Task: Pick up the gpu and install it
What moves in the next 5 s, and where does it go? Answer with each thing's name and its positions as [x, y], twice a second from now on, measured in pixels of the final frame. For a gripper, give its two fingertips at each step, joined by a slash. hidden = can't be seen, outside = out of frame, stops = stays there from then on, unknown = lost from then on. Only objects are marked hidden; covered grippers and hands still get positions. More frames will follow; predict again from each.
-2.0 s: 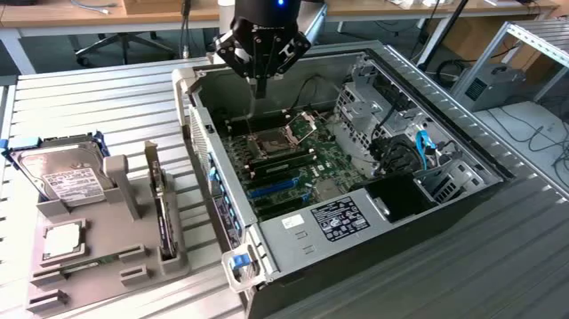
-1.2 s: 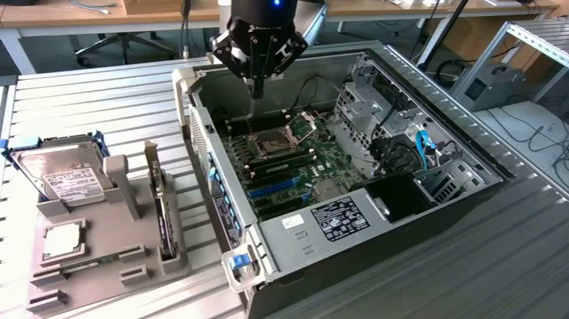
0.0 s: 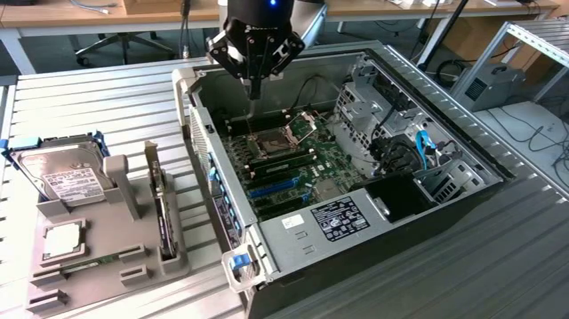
gripper: [254, 95]/[253, 95] [252, 95]/[252, 95] [250, 95]/[250, 95] [247, 96]/[247, 96] [245, 96]/[245, 96] [243, 96]/[243, 96] [241, 97]/[241, 97] [239, 97]/[238, 97] [237, 97]/[236, 97] [226, 99]/[225, 99] [207, 102]/[207, 102]

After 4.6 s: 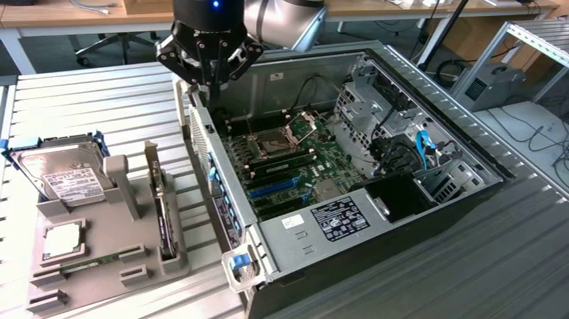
gripper: [220, 100]/[220, 100] [207, 103]/[206, 103] [205, 103]/[204, 103] [203, 103]/[202, 103] [201, 103]/[201, 104] [200, 104]/[199, 104] [198, 104]/[197, 104] [196, 104]/[195, 104] [194, 105]/[193, 105] stops

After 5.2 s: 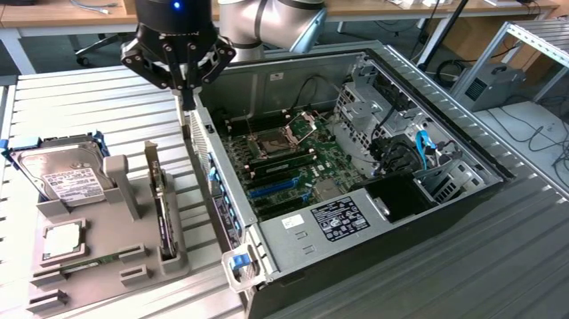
gripper: [189, 106]/[189, 106] [187, 106]/[187, 106] [184, 106]/[183, 107] [181, 107]/[181, 107] [178, 107]/[178, 108] [175, 108]/[175, 108] [173, 108]/[172, 109] [171, 109]/[170, 109] [168, 109]/[168, 109] [166, 110]/[165, 110] [163, 110]/[163, 110]

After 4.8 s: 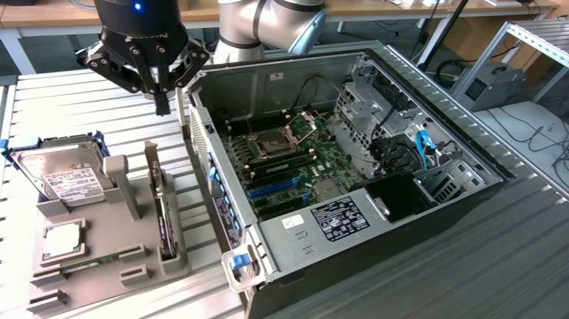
gripper: [164, 110]/[164, 110] [161, 110]/[161, 111] [158, 111]/[158, 111] [156, 111]/[155, 112] [153, 112]/[152, 112] [151, 112]/[150, 112] [148, 113]/[148, 113] [146, 113]/[145, 113] [143, 114]/[143, 114] [140, 114]/[140, 114] [138, 115]/[137, 115]

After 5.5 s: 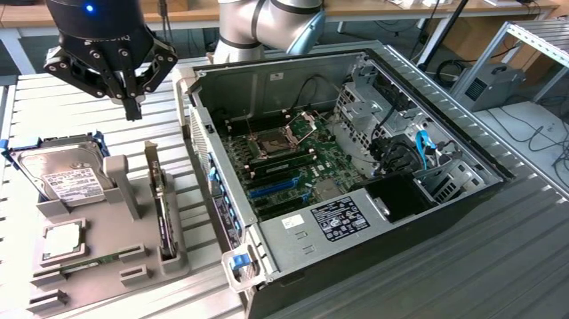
gripper: [135, 115]/[134, 115] [132, 116]/[131, 116] [129, 116]/[128, 116] [126, 117]/[126, 117] [124, 117]/[124, 117] [122, 117]/[121, 118] [119, 118]/[118, 118] [116, 119]/[115, 119] [112, 119]/[112, 119] [109, 120]/[108, 120] [105, 120]/[105, 120]

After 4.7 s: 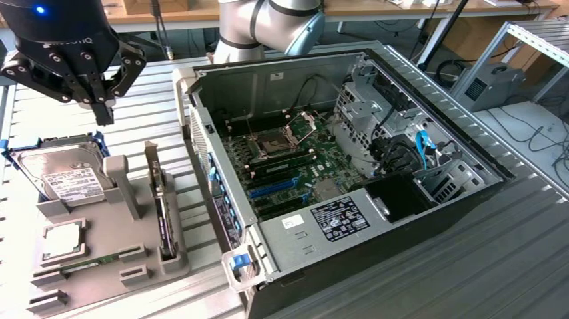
gripper: [108, 120]/[107, 120] [104, 121]/[103, 121] [101, 121]/[100, 121] [97, 122]/[97, 122] [93, 123]/[92, 123] [89, 123]/[89, 123] [85, 124]/[85, 124] [82, 124]/[82, 124] [79, 125]/[78, 125] [76, 125]/[75, 126] [73, 126]/[72, 126]

